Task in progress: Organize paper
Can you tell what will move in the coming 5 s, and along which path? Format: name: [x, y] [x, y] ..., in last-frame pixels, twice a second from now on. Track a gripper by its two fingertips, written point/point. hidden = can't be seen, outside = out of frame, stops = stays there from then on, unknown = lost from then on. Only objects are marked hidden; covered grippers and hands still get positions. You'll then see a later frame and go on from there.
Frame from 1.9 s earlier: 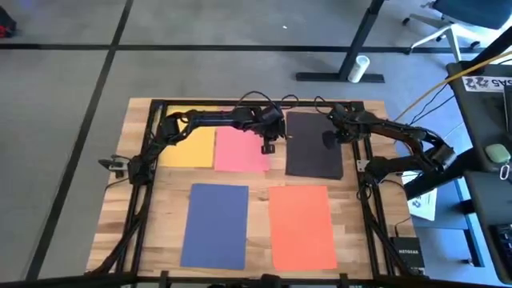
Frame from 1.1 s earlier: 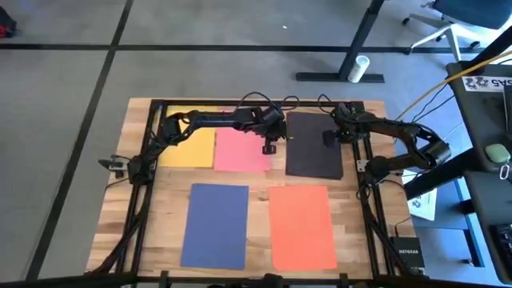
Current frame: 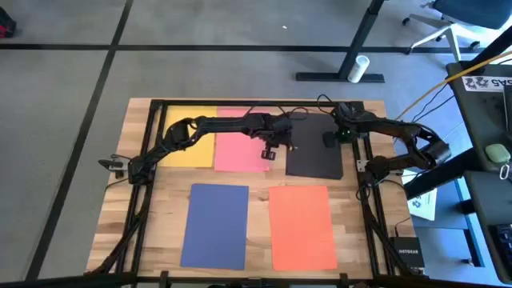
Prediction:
left gripper: [292, 150]/[293, 146] [292, 162]/[294, 158] [292, 165]/[294, 162] [292, 167]/[294, 165] [293, 169]/[295, 167] [294, 170]/[295, 166] [294, 167]/[296, 164] [290, 169]/[292, 166] [288, 170]/[290, 166] [275, 166]/[276, 164] [268, 165]/[268, 163]
right gripper: [339, 137]/[339, 134] [338, 138]/[338, 134] [337, 138]/[337, 134] [336, 138]/[336, 134] [335, 138]/[335, 135] [334, 138]/[334, 135] [334, 138]/[334, 135] [334, 137]/[334, 134] [325, 148]/[325, 145] [311, 165]/[311, 161] [299, 176]/[298, 173]

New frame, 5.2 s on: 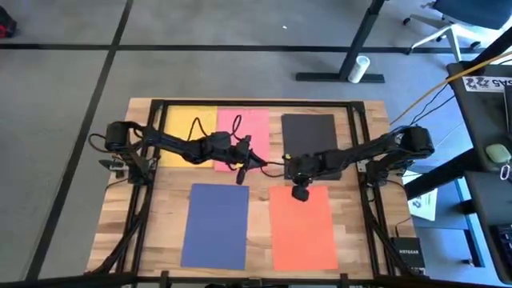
left gripper: [267, 166]/[267, 163] [268, 166]/[268, 163] [268, 166]/[268, 163] [267, 165]/[267, 163] [263, 163]/[264, 160] [259, 156]/[260, 153] [259, 160]/[260, 158] [259, 160]/[260, 158] [259, 160]/[260, 158] [271, 145]/[272, 142] [280, 146]/[281, 144]
right gripper: [295, 178]/[294, 176] [295, 182]/[294, 179] [295, 181]/[294, 179] [295, 179]/[293, 177] [293, 176]/[292, 173] [289, 156]/[289, 153] [296, 117]/[296, 113] [299, 115]/[298, 113] [302, 114]/[301, 112] [309, 112]/[308, 110] [325, 110]/[324, 108]

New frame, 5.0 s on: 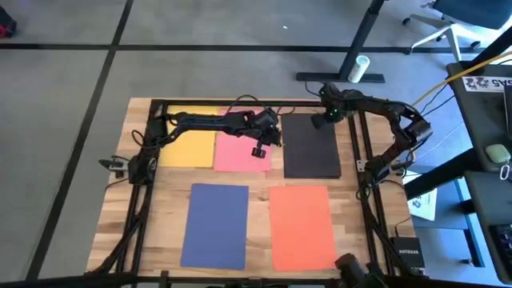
left gripper: [280, 146]/[281, 144] [282, 154]/[283, 152] [283, 162]/[285, 159] [285, 170]/[286, 167] stops
right gripper: [325, 110]/[324, 108] [325, 112]/[325, 109] [326, 113]/[325, 111] [326, 114]/[326, 112] [327, 114]/[327, 112] [326, 115]/[325, 113] [330, 126]/[330, 123] [335, 135]/[335, 132] stops

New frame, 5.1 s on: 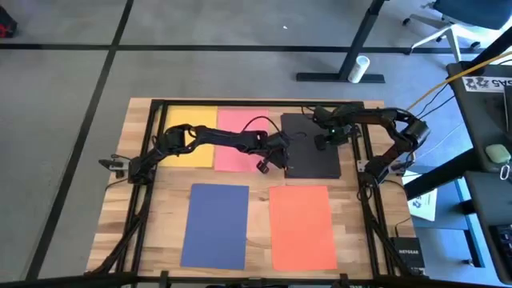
left gripper: [286, 170]/[288, 167] [287, 170]/[288, 168] [287, 173]/[289, 170] [287, 175]/[289, 173] [286, 176]/[287, 174] [282, 161]/[283, 158] [275, 165]/[276, 162] [264, 158]/[264, 156] [247, 156]/[247, 153] stops
right gripper: [336, 137]/[336, 134] [336, 137]/[336, 134] [336, 137]/[336, 134] [336, 137]/[336, 134] [336, 138]/[336, 134] [333, 138]/[333, 135] [321, 143]/[321, 140] [301, 153]/[301, 150] [284, 158]/[284, 155] [277, 159]/[277, 156] [277, 160]/[277, 157]

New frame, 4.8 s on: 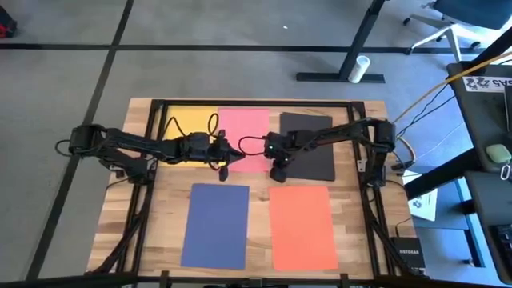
left gripper: [246, 157]/[246, 154] [246, 157]/[246, 154] [246, 158]/[246, 155] [246, 160]/[246, 158] [246, 163]/[246, 160] [243, 166]/[243, 164] [222, 167]/[222, 164] [207, 168]/[207, 166] [201, 166]/[201, 164] [198, 162]/[198, 160] [198, 159]/[198, 156]
right gripper: [277, 159]/[277, 156] [278, 162]/[278, 158] [278, 163]/[278, 160] [278, 167]/[278, 164] [278, 171]/[278, 168] [279, 178]/[279, 175] [279, 180]/[279, 176] [294, 165]/[294, 163] [305, 160]/[305, 158] [314, 159]/[314, 156] [316, 156]/[316, 153]

